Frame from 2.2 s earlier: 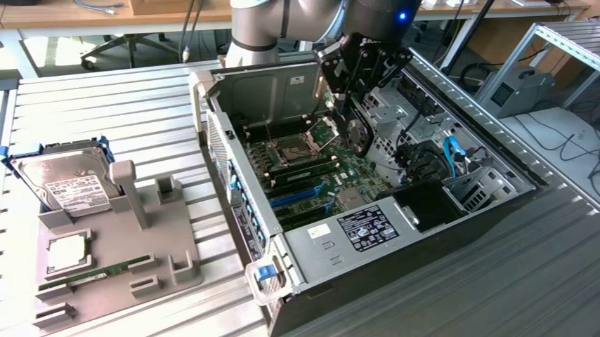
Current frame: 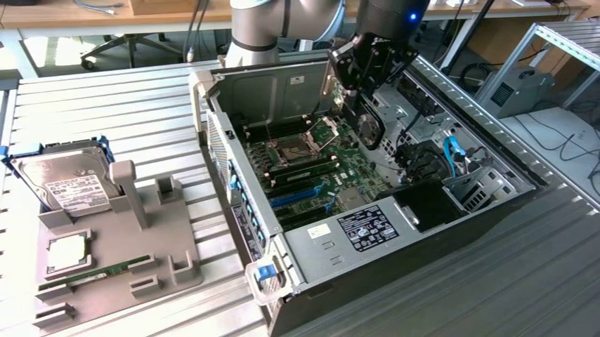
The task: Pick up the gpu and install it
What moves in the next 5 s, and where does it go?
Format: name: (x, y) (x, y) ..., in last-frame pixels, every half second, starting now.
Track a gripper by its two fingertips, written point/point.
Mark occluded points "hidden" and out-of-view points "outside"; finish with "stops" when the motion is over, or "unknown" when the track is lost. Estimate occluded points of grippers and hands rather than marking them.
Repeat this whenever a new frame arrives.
gripper: (362, 103)/(353, 105) (365, 104)/(356, 106) (366, 106)/(357, 108) (366, 107)/(357, 109) (366, 108)/(357, 110) (365, 111)/(356, 113) (364, 113)/(355, 116) stops

